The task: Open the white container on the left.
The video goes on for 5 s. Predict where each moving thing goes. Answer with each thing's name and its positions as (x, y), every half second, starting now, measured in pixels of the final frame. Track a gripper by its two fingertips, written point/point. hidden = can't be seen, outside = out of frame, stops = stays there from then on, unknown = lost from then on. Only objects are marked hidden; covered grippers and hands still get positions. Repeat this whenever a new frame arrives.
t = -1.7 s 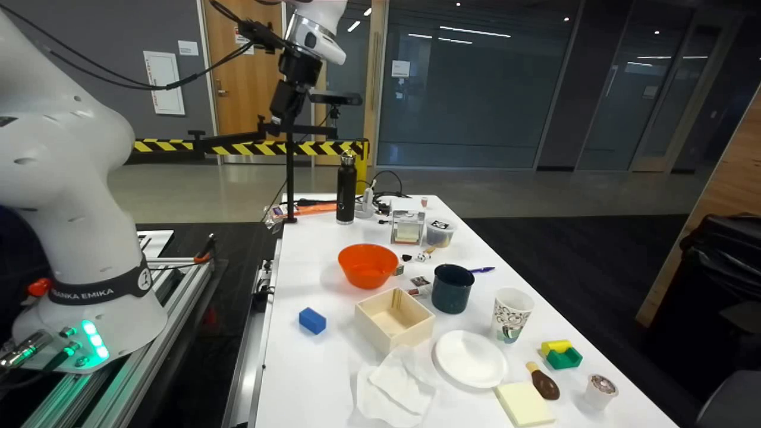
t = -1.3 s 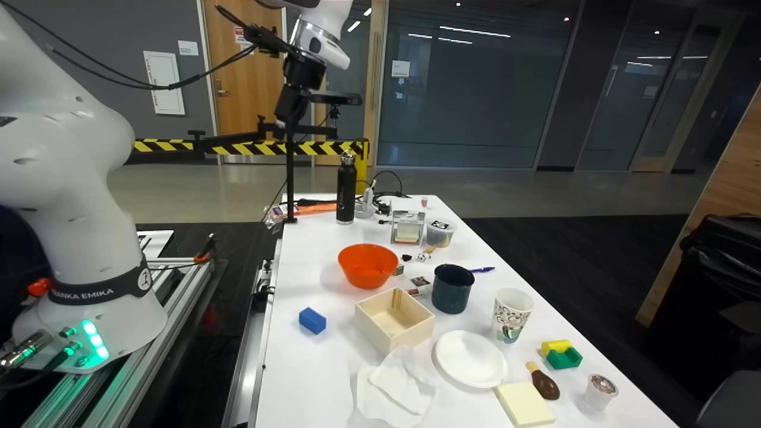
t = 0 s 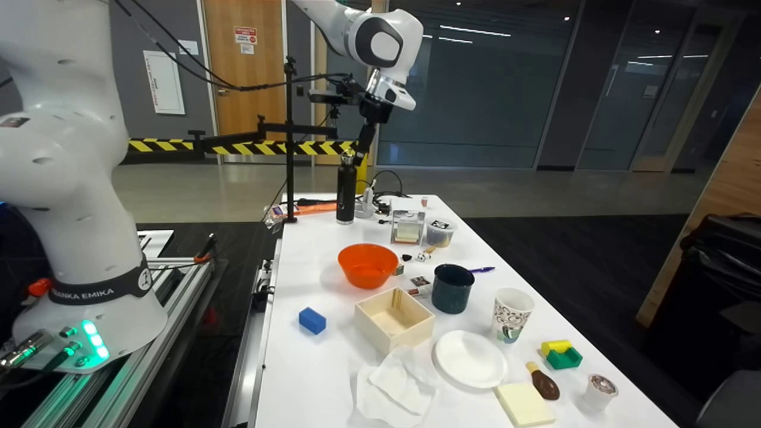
gripper: (358, 166)/(360, 157) (364, 168)/(366, 159) (376, 183)/(376, 174) (398, 203)/(395, 190) (406, 208)/(402, 194) (407, 213)/(402, 199) (412, 217)/(407, 202) (413, 218)/(408, 204) stops

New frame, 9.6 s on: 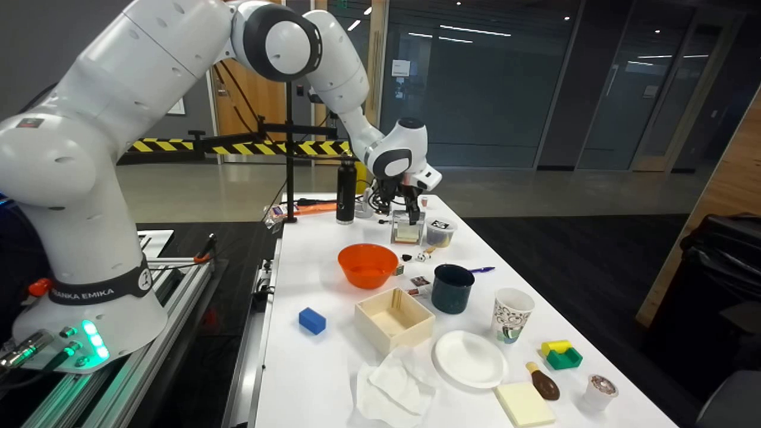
gripper: (413, 224)/(410, 212) (413, 223)/(410, 212) (413, 222)/(410, 213) (413, 222)/(410, 213) (412, 225)/(408, 216) (409, 233)/(406, 224) (410, 233)/(407, 224) (412, 238)/(409, 229) (413, 242)/(410, 230) (415, 250)/(409, 232) (416, 254)/(410, 237)

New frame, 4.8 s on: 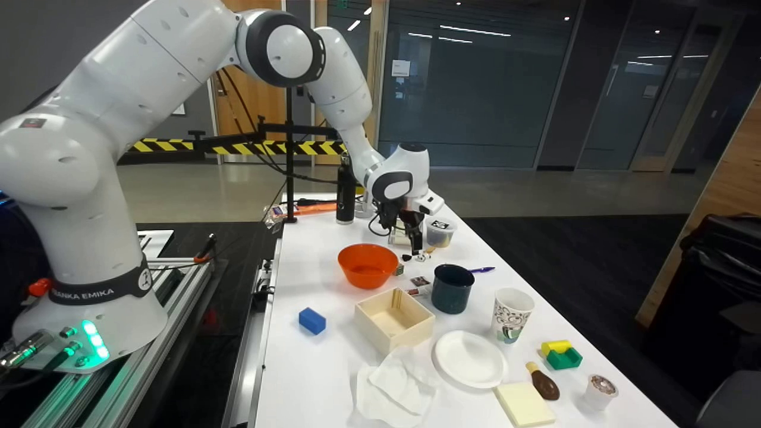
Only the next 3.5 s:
gripper: (416, 254)/(409, 236) (415, 253)/(407, 237) (410, 256)/(402, 240) (414, 250)/(406, 234) (422, 228)/(413, 213) (420, 213)/(411, 200) (411, 204)/(401, 195) (410, 204)/(400, 195)

